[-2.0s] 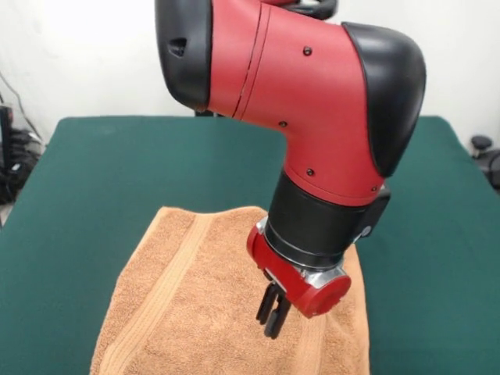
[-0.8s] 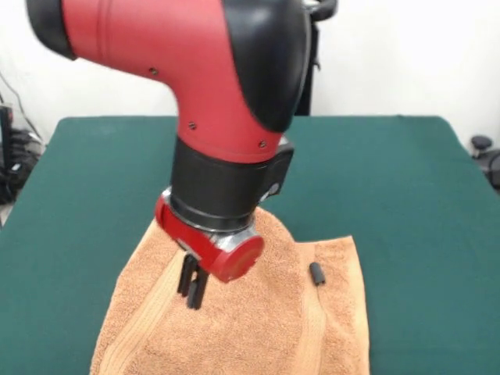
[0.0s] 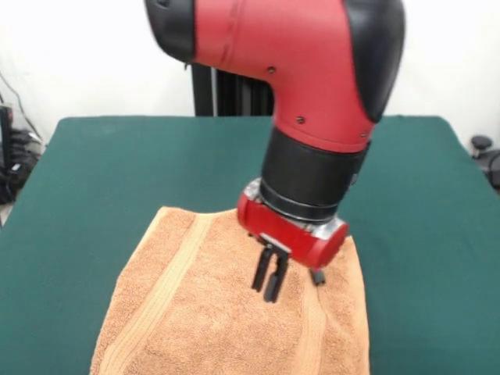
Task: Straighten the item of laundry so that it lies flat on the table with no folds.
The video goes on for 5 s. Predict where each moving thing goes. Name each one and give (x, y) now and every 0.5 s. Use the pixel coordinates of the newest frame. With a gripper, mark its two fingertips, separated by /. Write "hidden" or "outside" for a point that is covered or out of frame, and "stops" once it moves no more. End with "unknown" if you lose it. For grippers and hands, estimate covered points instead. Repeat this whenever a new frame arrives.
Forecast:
orange towel: (232, 303) (232, 303) (232, 303) (232, 303) (232, 303) (232, 303) (232, 303) (234, 303) (241, 303) stops
small black rubber cap: (317, 273) (317, 273) (317, 273) (317, 273) (317, 273) (317, 273) (317, 273) (320, 273) (339, 271) (341, 268) (338, 262)
gripper: (264, 299)/(264, 299) (302, 282)/(302, 282) (307, 276)/(307, 276) (315, 277)/(300, 269) (353, 270)/(320, 253) (364, 268)/(331, 251) (324, 296)/(293, 279) (311, 303)/(283, 286) (338, 297)/(309, 281) (339, 290)/(310, 274) (331, 273)/(305, 257)

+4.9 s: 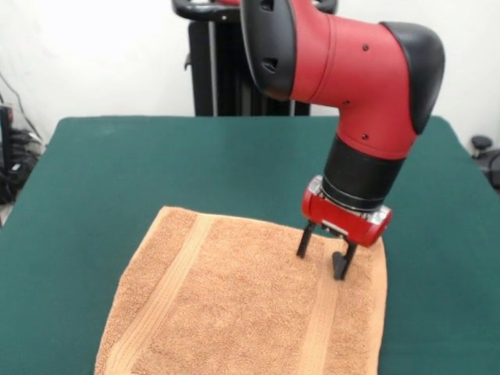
orange towel: (245, 302) (245, 302) (245, 302) (245, 302) (245, 302) (249, 304) (251, 305) (252, 307) stops
small black rubber cap: (338, 263) (337, 257) (337, 258) (337, 259) (338, 259) (345, 266) (352, 274) (354, 281) (355, 285) (364, 272) (363, 269)
gripper: (333, 276)/(306, 260) (333, 275)/(306, 260) (333, 279)/(306, 264) (334, 279)/(307, 263) (334, 279)/(307, 263) (341, 285)/(313, 270) (349, 297)/(320, 280) (348, 304)/(319, 286) (350, 309)/(320, 291) (367, 289)/(338, 272) (397, 256)/(368, 242)

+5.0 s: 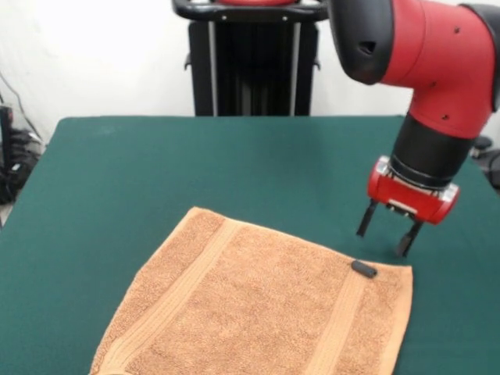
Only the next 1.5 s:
gripper: (397, 256)/(368, 242) (392, 248)/(363, 235) (311, 230)/(284, 215) (237, 232)/(213, 214)

